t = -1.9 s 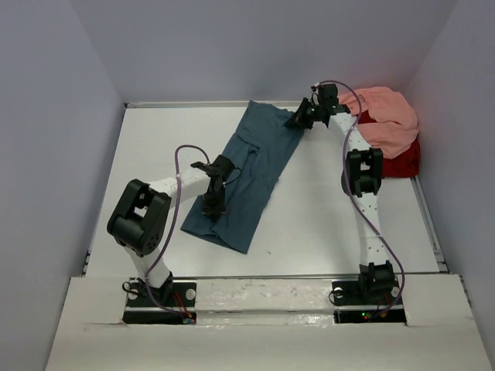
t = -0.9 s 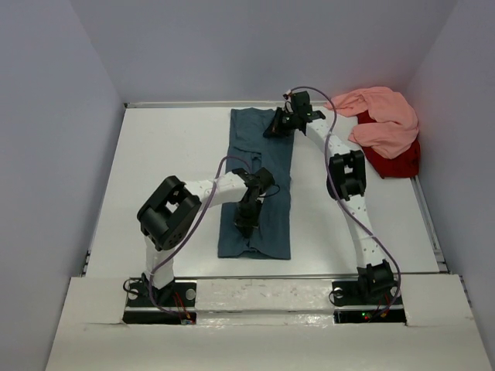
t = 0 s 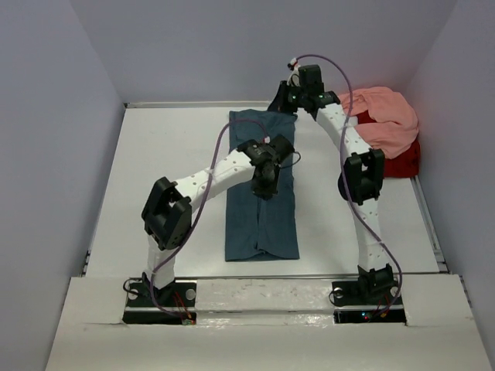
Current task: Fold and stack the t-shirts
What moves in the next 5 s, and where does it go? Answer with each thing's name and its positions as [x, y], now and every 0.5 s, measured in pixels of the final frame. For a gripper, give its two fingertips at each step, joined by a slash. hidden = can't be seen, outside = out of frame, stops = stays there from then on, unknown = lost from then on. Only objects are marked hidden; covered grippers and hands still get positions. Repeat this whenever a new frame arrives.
robot's left gripper: [266, 199]/[266, 199] [210, 193]/[228, 192] [213, 221]/[229, 220] [216, 228]/[232, 226] [216, 229]/[231, 227] [215, 228]/[231, 227] [213, 225]/[230, 223] [213, 235]/[230, 231] [220, 248]/[236, 242] [226, 256]/[242, 250] [227, 257]/[243, 251]
robot's right gripper: [269, 108]/[270, 109] [299, 140]/[313, 143] [310, 218]/[324, 223] [309, 236]/[321, 240] [309, 239]/[323, 242] [309, 238]/[323, 242] [308, 240]/[322, 243] [305, 245]/[319, 248] [298, 247]/[311, 250] [291, 247]/[305, 251] [292, 250]/[299, 252]

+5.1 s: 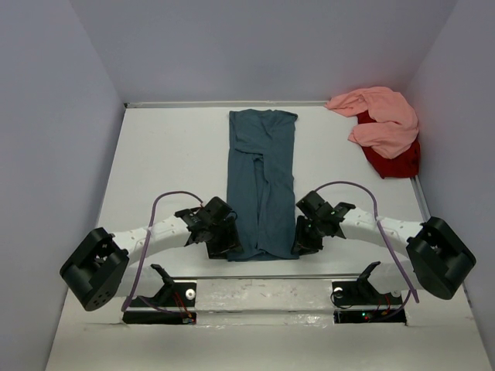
dark teal t-shirt: [261, 186] [261, 186] [261, 186] [262, 183] [262, 177] [262, 171] [261, 167] [261, 165] [260, 162] [260, 160] [260, 158]
robot's left gripper: [227, 257]/[242, 251] [234, 257]/[239, 255] [237, 256]/[238, 256] [237, 250]/[239, 249] [242, 237]/[244, 236] [234, 229]/[235, 228] [232, 214]/[233, 214] [229, 203]/[230, 203] [229, 191]/[230, 190] [230, 180]/[231, 179] [229, 173]/[230, 173]
robot's right gripper: [292, 251]/[298, 252] [293, 252]/[296, 253] [295, 253]/[295, 253] [296, 244]/[296, 244] [293, 234]/[293, 234] [292, 224]/[292, 224] [292, 213]/[292, 213] [294, 198]/[294, 198] [292, 187]/[292, 187] [291, 176]/[291, 176] [290, 169]/[290, 169]

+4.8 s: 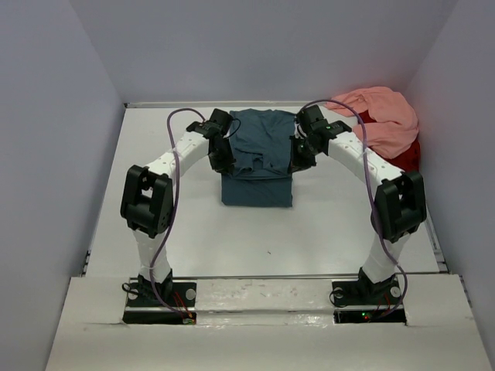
robot's left gripper: [230, 173]/[231, 173] [229, 173]/[231, 172] [231, 165]/[233, 164] [232, 164]/[234, 164] [234, 161]/[235, 161] [234, 163]/[235, 163] [230, 163]/[242, 160] [224, 161]/[240, 157] [222, 139]/[239, 135] [228, 154]/[244, 150] [238, 169]/[253, 165]
robot's right gripper: [290, 171]/[290, 171] [290, 168]/[290, 168] [292, 162]/[292, 162] [293, 159]/[293, 159] [293, 159]/[293, 159] [292, 162]/[292, 162] [293, 160]/[293, 160] [293, 160]/[293, 160] [288, 152]/[302, 154] [293, 144]/[297, 146] [290, 171]/[290, 171]

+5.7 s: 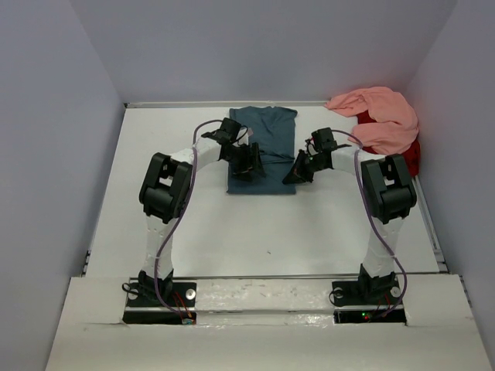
dark teal t-shirt: [262, 151] [266, 159] [271, 168] [273, 173] stops
robot's left gripper: [253, 180]/[266, 176] [250, 185]/[264, 182] [243, 200]/[258, 197] [244, 208]/[259, 206] [256, 184]/[271, 182] [260, 204]/[260, 204] [258, 211]/[258, 211] [260, 215]/[260, 215] stops
robot's right gripper: [284, 182]/[284, 182] [288, 188]/[288, 188] [295, 205]/[295, 205] [301, 209]/[301, 209] [296, 198]/[296, 198] [283, 188]/[283, 188] [262, 195]/[262, 195] [263, 197]/[263, 197] [270, 189]/[270, 189] [263, 195]/[263, 195] [274, 201]/[274, 201]

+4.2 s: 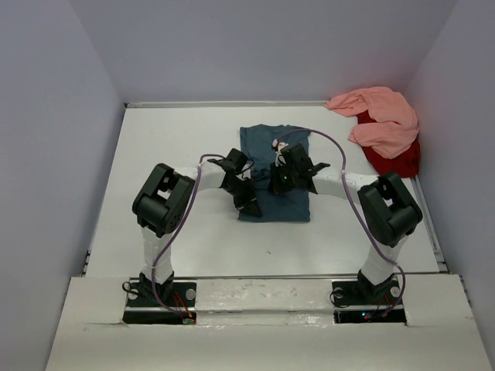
dark teal t-shirt: [274, 174] [273, 173] [272, 172] [271, 171] [267, 170] [266, 170] stops
robot's left gripper: [262, 215]/[262, 215] [262, 215]/[262, 215] [262, 215]/[262, 215] [261, 213]/[261, 213] [259, 213]/[259, 213] [257, 213]/[257, 213] [255, 213]/[255, 213] [254, 213]/[254, 213] [253, 213]/[253, 213] [249, 215]/[249, 215] [248, 218]/[248, 218]
robot's right gripper: [268, 190]/[268, 190] [265, 197]/[265, 197] [271, 198]/[271, 198] [263, 190]/[263, 190] [266, 185]/[266, 185] [271, 191]/[271, 191] [263, 186]/[263, 186] [257, 185]/[257, 185] [254, 184]/[254, 184] [249, 180]/[249, 180] [250, 174]/[250, 174]

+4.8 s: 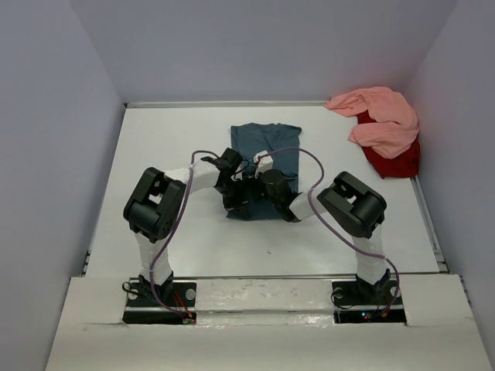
robot's left gripper: [248, 217]/[248, 217] [248, 218]/[248, 218] [247, 208]/[247, 208] [238, 173]/[257, 169] [212, 222]/[232, 213] [217, 223]/[236, 214] [223, 219]/[240, 210] [224, 218]/[241, 209] [225, 218]/[241, 209] [226, 217]/[240, 209] [230, 217]/[236, 214]
robot's right gripper: [250, 179]/[250, 179] [248, 166]/[248, 166] [260, 134]/[265, 133] [286, 153]/[307, 155] [293, 223]/[308, 236] [293, 220]/[304, 235] [293, 211]/[302, 222] [292, 212]/[301, 221] [288, 212]/[295, 217] [292, 214]/[299, 220] [293, 217]/[299, 222]

